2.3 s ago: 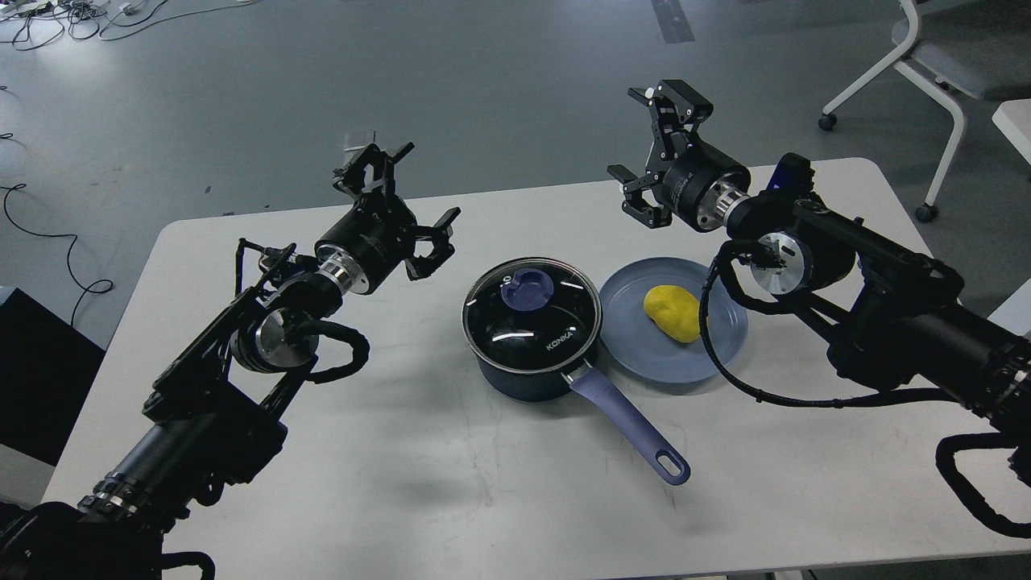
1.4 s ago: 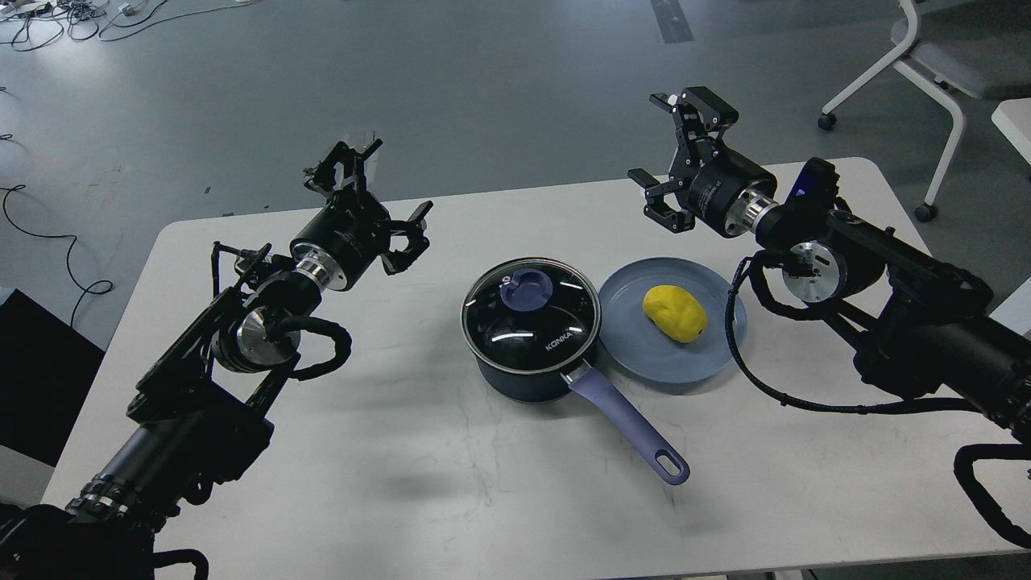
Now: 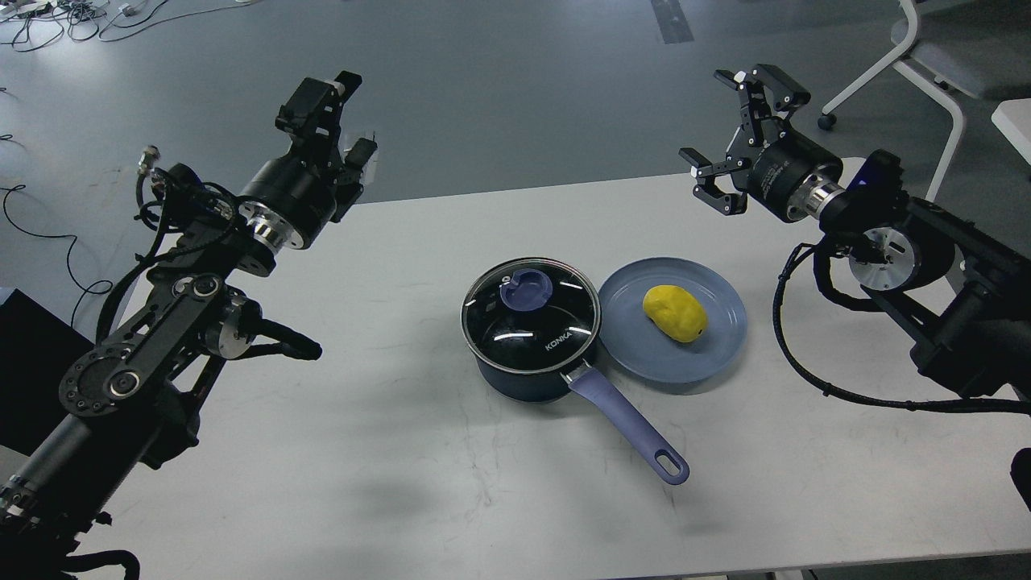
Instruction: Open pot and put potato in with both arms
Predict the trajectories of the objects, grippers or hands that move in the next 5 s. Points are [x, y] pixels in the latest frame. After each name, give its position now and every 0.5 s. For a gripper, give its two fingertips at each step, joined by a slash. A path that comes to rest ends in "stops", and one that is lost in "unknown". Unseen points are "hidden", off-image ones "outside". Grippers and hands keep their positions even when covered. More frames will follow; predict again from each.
glass lid with blue knob: [532, 314] [532, 314] [532, 314] [532, 314] [532, 314] [532, 314] [534, 316] [541, 316] [505, 285] [413, 288] [333, 335]
robot's left gripper: [354, 67]/[371, 130] [563, 248]/[509, 197] [600, 291]/[552, 241] [601, 300]/[554, 253] [587, 305]/[539, 259] [581, 310]/[538, 269] [569, 305]/[540, 279] [561, 311]/[534, 285] [555, 268]/[527, 239] [428, 264]/[400, 241] [357, 323]/[325, 305]
robot's right gripper: [716, 72]/[681, 144] [760, 79]/[720, 149] [767, 86]/[727, 155] [769, 87]/[729, 156] [766, 89]/[727, 158] [769, 90]/[730, 159] [770, 94]/[731, 162] [771, 95]/[733, 163] [774, 94]/[735, 162] [768, 99]/[730, 167] [764, 98]/[727, 166]

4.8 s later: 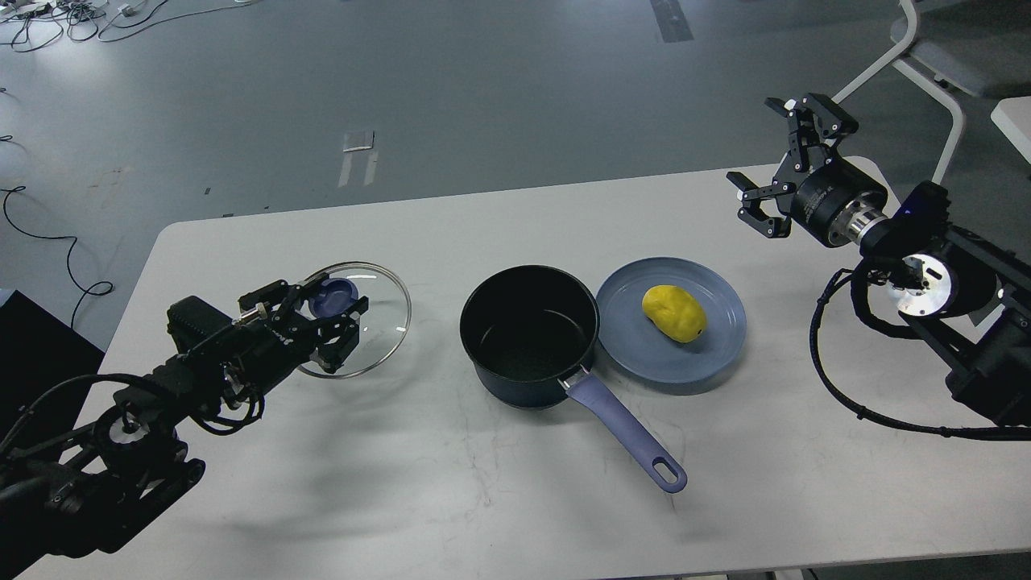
glass lid with blue knob: [348, 319] [340, 347] [351, 366] stops
yellow potato: [675, 313] [675, 313] [675, 313] [675, 313] [675, 313] [673, 313] [663, 299] [623, 241] [559, 288] [542, 313] [546, 311]
robot's left gripper: [378, 301]/[349, 282] [370, 348]/[338, 330] [371, 325]/[321, 311] [295, 112]/[285, 162] [302, 84]/[326, 151] [287, 82]/[313, 147] [292, 95]/[315, 159] [294, 96]/[314, 159] [299, 95]/[319, 158] [304, 95]/[325, 159] [331, 141]/[367, 201]
robot's right gripper: [765, 100]/[728, 168] [759, 101]/[723, 169] [762, 102]/[727, 171] [688, 154]/[705, 200] [665, 288]/[706, 276] [641, 326]/[675, 301] [655, 314]/[664, 307] [592, 247]/[599, 238] [524, 318]/[550, 273] [502, 260]/[541, 230] [667, 21]/[642, 102]

